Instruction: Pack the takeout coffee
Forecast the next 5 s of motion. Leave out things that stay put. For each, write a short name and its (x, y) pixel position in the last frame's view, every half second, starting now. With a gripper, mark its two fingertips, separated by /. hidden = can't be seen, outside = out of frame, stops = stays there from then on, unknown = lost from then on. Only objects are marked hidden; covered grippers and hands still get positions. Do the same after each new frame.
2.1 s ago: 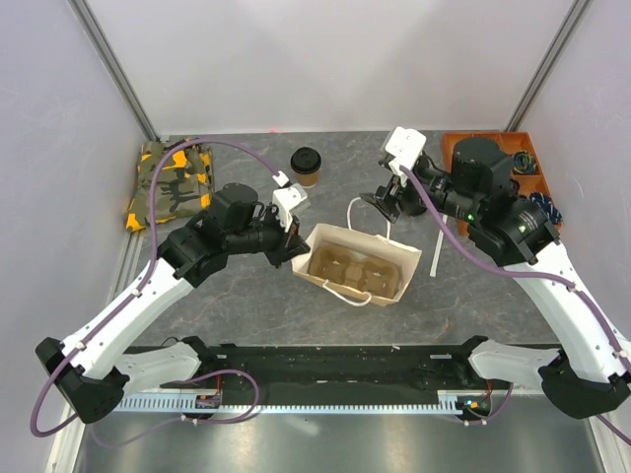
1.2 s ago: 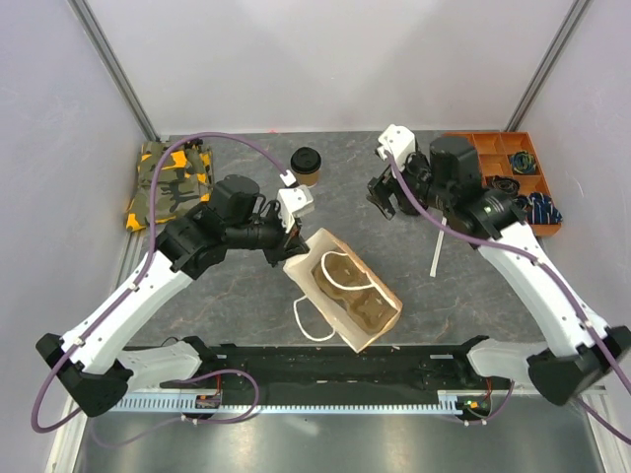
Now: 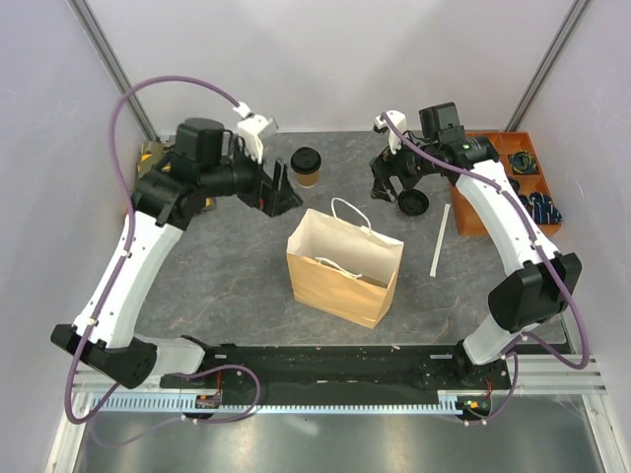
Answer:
coffee cup with black lid: (306, 167) (306, 167) (306, 167) (306, 167) (305, 167) (305, 168) (307, 169) (308, 170) (307, 172) (289, 179) (271, 198)
robot's left gripper: (276, 184)/(302, 200) (282, 129)/(310, 139) (286, 139)/(312, 148) (297, 146)/(322, 156) (296, 154)/(320, 165) (297, 154)/(321, 165) (299, 155)/(322, 167) (299, 157)/(321, 169) (299, 159)/(318, 169) (283, 160)/(302, 170) (261, 183)/(280, 192)
robot's right gripper: (373, 194)/(392, 173) (389, 192)/(413, 171) (396, 196)/(424, 178) (396, 197)/(424, 181) (395, 198)/(423, 182) (395, 198)/(424, 182) (396, 199)/(424, 183) (396, 199)/(424, 183) (396, 199)/(424, 183) (394, 199)/(421, 182) (386, 202)/(409, 185)

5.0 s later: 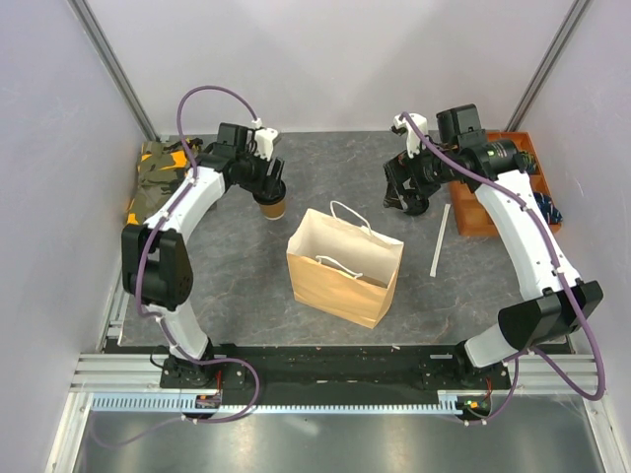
brown paper bag: (344, 268) (344, 268) (344, 268) (344, 268) (344, 268) (344, 268) (344, 266) (350, 258) (360, 254) (351, 260) (343, 259)
coffee cup with black lid: (271, 198) (266, 207) (263, 214) (262, 218) (262, 218) (264, 215) (266, 211) (268, 207) (267, 205) (269, 201) (274, 187)
cardboard cup carrier: hidden hidden hidden hidden hidden hidden hidden (348, 270) (354, 254) (354, 275) (343, 273)
robot's left gripper: (261, 183)/(280, 192) (255, 203)/(274, 214) (253, 204)/(272, 216) (252, 204)/(271, 217) (252, 204)/(271, 217) (254, 201)/(272, 214) (254, 201)/(273, 213) (254, 192)/(274, 203) (253, 192)/(272, 202) (252, 189)/(272, 199) (249, 153)/(269, 171)
robot's right gripper: (386, 202)/(409, 185) (390, 209)/(410, 186) (393, 220)/(411, 197) (387, 219)/(403, 194) (375, 229)/(389, 201) (374, 244)/(388, 218) (367, 233)/(373, 222) (369, 208)/(369, 208) (377, 221)/(377, 221) (375, 231)/(375, 231) (369, 226)/(369, 226)

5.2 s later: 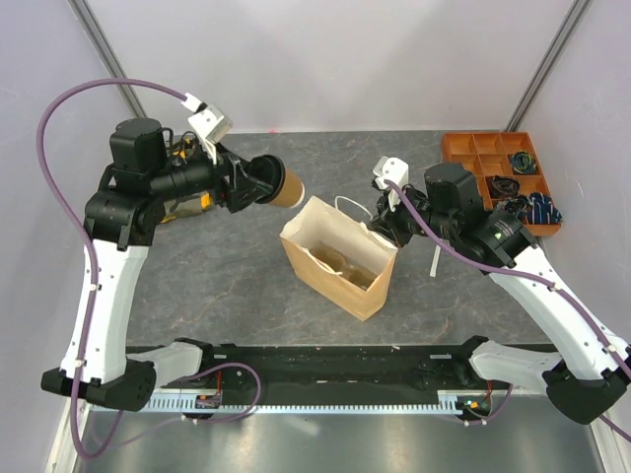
brown paper bag: (340, 258) (339, 261) (337, 264) (333, 273) (331, 283) (330, 290) (328, 291) (329, 288) (331, 284) stops
coffee cup with black lid: (275, 182) (296, 228) (305, 250) (307, 259) (310, 268) (312, 277) (315, 281) (317, 280) stops
cardboard cup carrier: (339, 273) (341, 268) (338, 272) (336, 278) (336, 285) (337, 292) (338, 293) stops
robot's left gripper: (254, 166)/(272, 187) (284, 210)/(295, 239) (293, 229)/(301, 260) (298, 236)/(305, 267) (297, 251)/(303, 281) (312, 260)/(314, 290) (316, 265)/(318, 295) (319, 259)/(322, 288) (323, 257)/(326, 286) (321, 262)/(324, 291) (323, 264)/(326, 293)
robot's right gripper: (368, 224)/(368, 224) (360, 225)/(360, 225) (351, 229)/(351, 229) (340, 238)/(340, 238) (341, 245)/(341, 245) (349, 257)/(349, 257) (357, 264)/(357, 264) stops

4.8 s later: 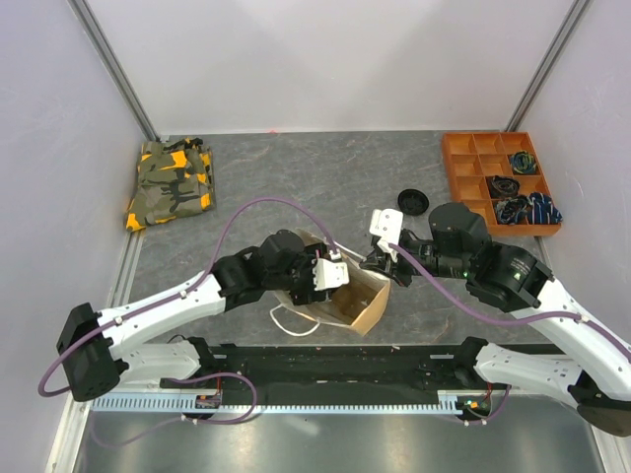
robot's left gripper: (322, 264)/(325, 292) (325, 264)/(328, 292) (326, 263)/(329, 291) (323, 261)/(327, 293) (321, 258)/(326, 294) (320, 256)/(325, 292) (314, 252)/(321, 286) (311, 240)/(323, 276) (306, 228)/(322, 265) (305, 218)/(325, 254) (297, 217)/(322, 251)
robot's right gripper: (360, 263)/(360, 263) (360, 262)/(360, 262) (364, 260)/(364, 260) (364, 259)/(364, 259) (364, 259)/(364, 259) (362, 257)/(362, 257) (362, 253)/(362, 253) (361, 246)/(361, 246) stops

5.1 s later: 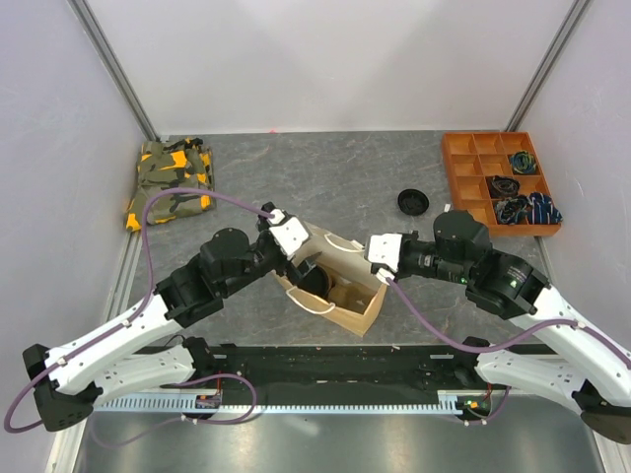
brown paper bag: (333, 280) (331, 279) (339, 284) (338, 269) (341, 261) stops
robot's left gripper: (297, 217)/(321, 250) (288, 203)/(317, 234) (276, 203)/(307, 232) (260, 191)/(294, 211) (257, 190)/(291, 206) (256, 188)/(290, 205) (241, 161)/(277, 169) (223, 172)/(254, 167) (224, 178)/(254, 171) stops
robot's right gripper: (363, 246)/(363, 246) (361, 246)/(361, 246) (360, 253)/(360, 253) (358, 241)/(358, 241) (362, 232)/(365, 222) (358, 229)/(368, 199) (368, 191)/(398, 162) (439, 189)/(459, 188) (449, 221)/(458, 222) (443, 226)/(449, 227) (443, 227)/(448, 228)

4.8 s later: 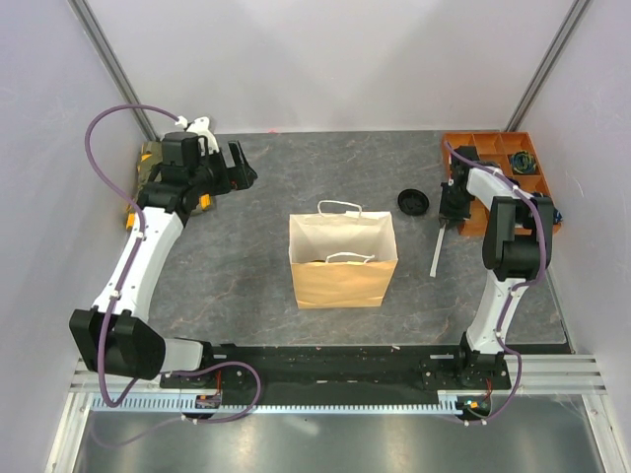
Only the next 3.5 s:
white wrapped straw: (440, 240) (439, 239) (441, 187) (399, 151) (376, 175) (363, 214) (346, 257) (340, 270)
robot's left gripper: (224, 180)/(255, 175) (225, 177)/(256, 172) (227, 174)/(258, 170) (230, 167)/(260, 164) (223, 177)/(254, 179) (217, 186)/(249, 190) (214, 195)/(247, 198) (233, 195)/(262, 200)
robot's right gripper: (443, 226)/(448, 227) (443, 225)/(444, 225) (441, 187)/(441, 187) (405, 119)/(405, 119) (353, 185)/(353, 185) (350, 213)/(350, 213) (348, 241)/(349, 223) (337, 188)/(357, 150)

